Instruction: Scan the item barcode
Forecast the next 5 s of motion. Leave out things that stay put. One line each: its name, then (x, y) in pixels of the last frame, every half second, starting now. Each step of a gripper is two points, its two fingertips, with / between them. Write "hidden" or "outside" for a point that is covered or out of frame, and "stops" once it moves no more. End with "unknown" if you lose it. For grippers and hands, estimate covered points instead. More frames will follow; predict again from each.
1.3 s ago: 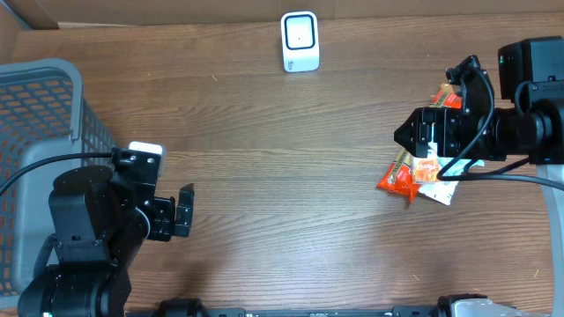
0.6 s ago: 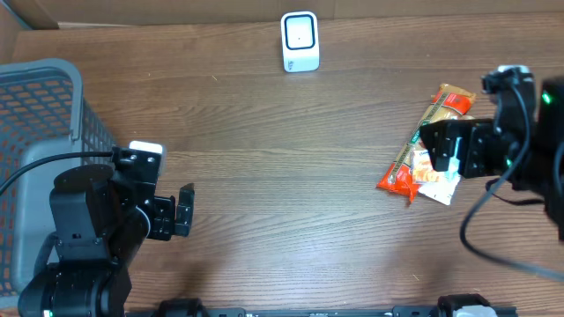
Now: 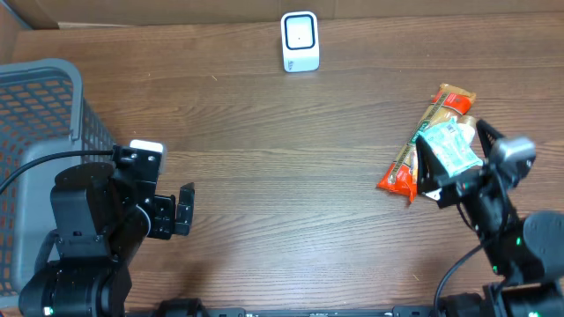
robot's left gripper: (127, 179)/(186, 187) (127, 179)/(186, 187) (126, 179)/(186, 187) (127, 179)/(186, 187) (127, 179)/(186, 187) (127, 179)/(186, 187) (124, 182)/(184, 190) (121, 224)/(177, 232) (124, 163)/(187, 177) (164, 165)/(219, 186) (194, 176)/(241, 199)
robot's right gripper: (418, 138)/(476, 122) (412, 167)/(465, 151) (399, 182)/(447, 167) (394, 189)/(439, 176) stops

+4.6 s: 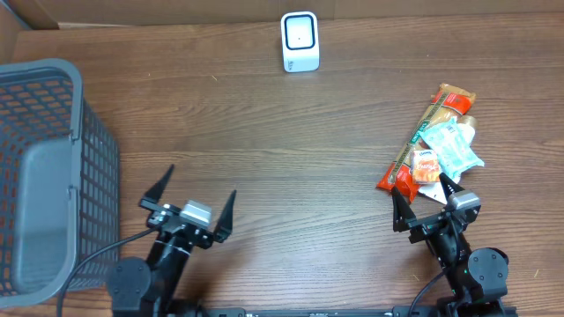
robot's left gripper: (175, 167)/(228, 190) (196, 177)/(242, 200) (201, 180)/(244, 204) (201, 180)/(244, 204) (200, 180)/(244, 204) (161, 189)/(205, 183) (155, 192)/(197, 182) stops

